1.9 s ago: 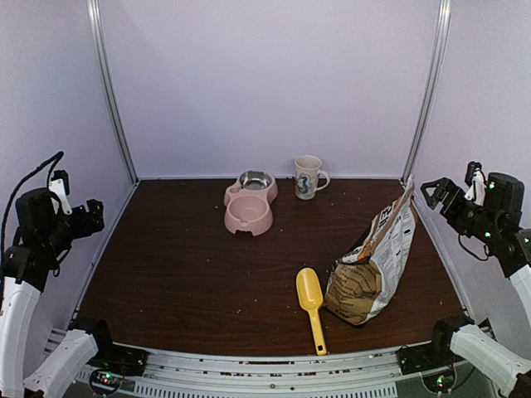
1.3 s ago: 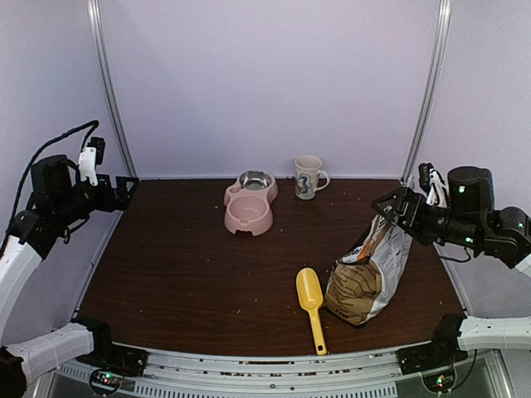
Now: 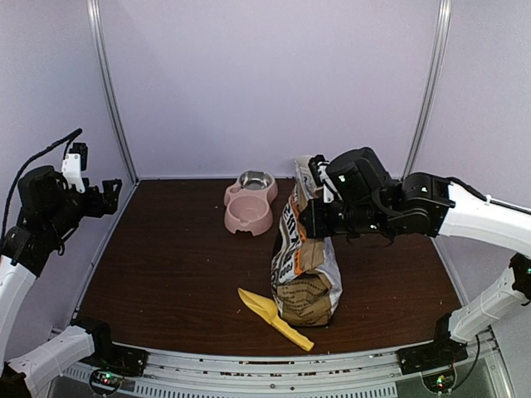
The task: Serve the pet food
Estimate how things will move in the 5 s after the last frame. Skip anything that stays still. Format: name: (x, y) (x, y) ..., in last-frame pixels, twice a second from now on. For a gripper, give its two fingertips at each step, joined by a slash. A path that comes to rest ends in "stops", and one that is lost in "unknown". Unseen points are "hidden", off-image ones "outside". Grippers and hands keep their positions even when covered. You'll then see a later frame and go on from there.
pet food bag: (306, 255) (288, 261) stops
yellow plastic scoop: (271, 316) (257, 324) stops
robot's left gripper: (89, 181)/(121, 183) (109, 186)/(138, 187) (178, 171)/(206, 171) (211, 175)/(240, 174) (203, 170)/(233, 167) (202, 169)/(232, 166) (201, 168)/(230, 165) (206, 166)/(234, 162) (248, 186)/(271, 180) (270, 190)/(286, 183) (277, 191)/(289, 184)
robot's right gripper: (300, 218)/(301, 218) (280, 208)/(296, 207) (312, 191)/(327, 191) (295, 186)/(303, 185) (292, 192)/(297, 191) (292, 192)/(296, 192) (294, 194)/(299, 194) (290, 198)/(291, 198) (287, 199)/(288, 199) (292, 199)/(292, 199) (295, 199)/(295, 199)

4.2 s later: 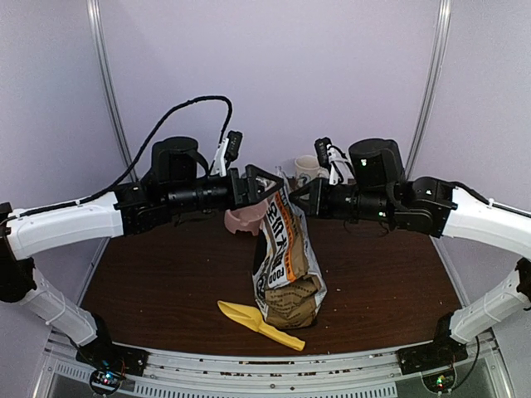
robot's left gripper: (264, 189)/(282, 183) (273, 192)/(286, 186) (282, 192)/(292, 186) (289, 196)/(296, 192) (293, 197)/(298, 193) stops
robot's right gripper: (290, 199)/(290, 199) (294, 199)/(295, 199) (295, 199)/(296, 199) (298, 199)/(298, 199) (299, 200)/(300, 200) (301, 202)/(301, 202) (305, 201)/(305, 201) (302, 201)/(304, 200) (299, 202)/(307, 201) (292, 205)/(307, 201) (295, 202)/(307, 199)

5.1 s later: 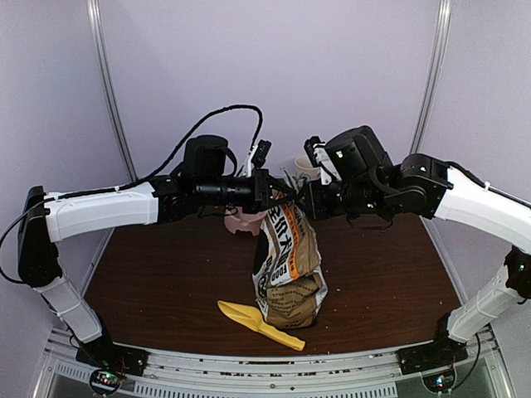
pet food bag: (290, 260) (290, 260) (290, 260) (289, 260) (289, 258) (290, 254) (290, 254) (290, 255) (290, 254) (294, 252) (303, 247)
robot's left gripper: (295, 195)/(295, 195) (295, 195)/(295, 195) (294, 194)/(294, 194) (291, 194)/(291, 193) (284, 190)/(284, 190) (271, 184)/(271, 184) (263, 185)/(282, 184) (272, 197)/(296, 195) (283, 201)/(293, 200) (282, 193)/(282, 193) (277, 189)/(280, 189)
robot's right gripper: (297, 200)/(308, 198) (299, 199)/(306, 198) (300, 198)/(300, 198) (299, 196)/(300, 196) (314, 199)/(315, 199) (325, 194)/(326, 194) (318, 182)/(334, 179) (311, 188)/(330, 184) (305, 198)/(315, 196) (326, 192)/(327, 192) (341, 190)/(342, 190)

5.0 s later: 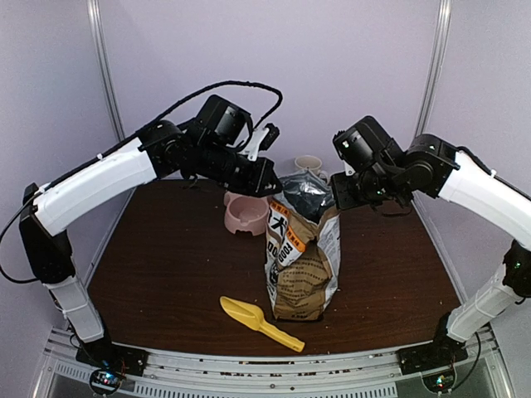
pink double pet bowl: (251, 203) (251, 203) (251, 203) (251, 203) (251, 203) (249, 203) (248, 204) (247, 204) (240, 210) (219, 227) (211, 232)
robot's left gripper: (277, 189)/(280, 189) (229, 193)/(255, 196) (206, 218)/(229, 212) (218, 223)/(240, 215) (224, 224)/(245, 217) (219, 229)/(238, 222) (214, 227)/(233, 221) (217, 222)/(237, 217) (207, 229)/(222, 225) (177, 244)/(187, 241) (153, 244)/(173, 237)
robot's right gripper: (341, 190)/(342, 190) (346, 170)/(373, 166) (343, 189)/(375, 186) (354, 189)/(386, 188) (362, 189)/(394, 189) (363, 191)/(394, 191) (363, 192)/(395, 191) (362, 194)/(393, 193) (360, 194)/(392, 194) (356, 196)/(388, 195) (346, 200)/(377, 194)

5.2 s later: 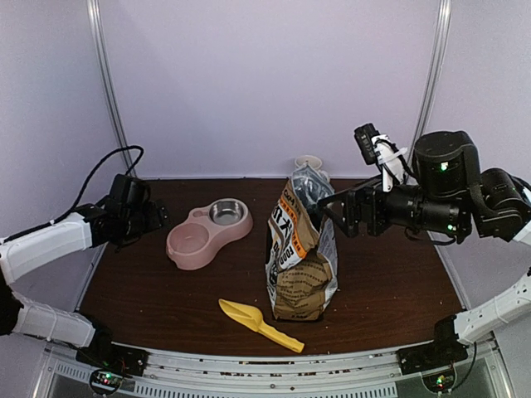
yellow plastic scoop: (257, 323) (257, 323) (257, 323) (257, 323) (257, 323) (252, 323) (251, 294) (262, 212) (274, 187) (276, 181) (275, 188)
robot's left gripper: (138, 224)/(166, 213) (108, 195)/(138, 190) (104, 205)/(136, 206) (106, 206)/(137, 207) (108, 207)/(138, 209) (106, 208)/(137, 209) (114, 205)/(143, 205) (159, 181)/(182, 186) (248, 217)/(271, 228) (268, 213)/(285, 221) (280, 221)/(286, 223)
robot's right gripper: (319, 205)/(352, 189) (223, 288)/(256, 257) (204, 308)/(224, 284) (220, 308)/(232, 290) (228, 302)/(234, 292) (234, 294)/(234, 293) (232, 259)/(234, 258) (263, 172)/(265, 171) (287, 142)/(289, 142) (290, 137)/(292, 138) (290, 138)/(292, 138)

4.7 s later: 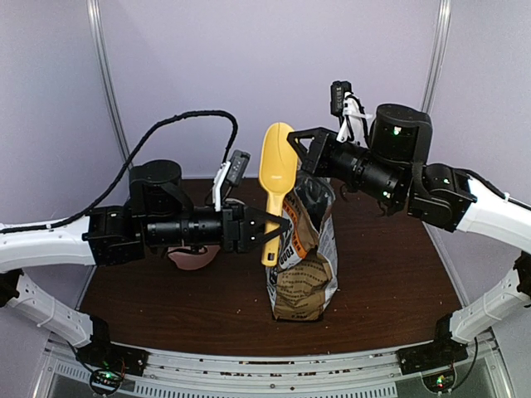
yellow plastic scoop: (276, 181) (273, 194) (275, 221) (273, 258) (273, 261) (279, 248) (286, 228) (287, 201) (281, 198) stops
robot's left gripper: (276, 220)/(288, 225) (277, 228)/(281, 229) (260, 259)/(262, 263) (248, 291)/(248, 296) (248, 293)/(248, 298) (247, 297)/(247, 302) (230, 243)/(236, 261) (223, 208)/(229, 215) (233, 209)/(234, 213) stops
robot's right gripper: (291, 136)/(292, 137) (288, 143)/(308, 144) (307, 182)/(327, 169) (315, 220)/(322, 210) (311, 230)/(315, 222) (311, 230)/(312, 229) (330, 206)/(331, 205) (336, 184)/(336, 184) (331, 184)/(331, 184) (328, 188)/(328, 188) (328, 188)/(328, 188)

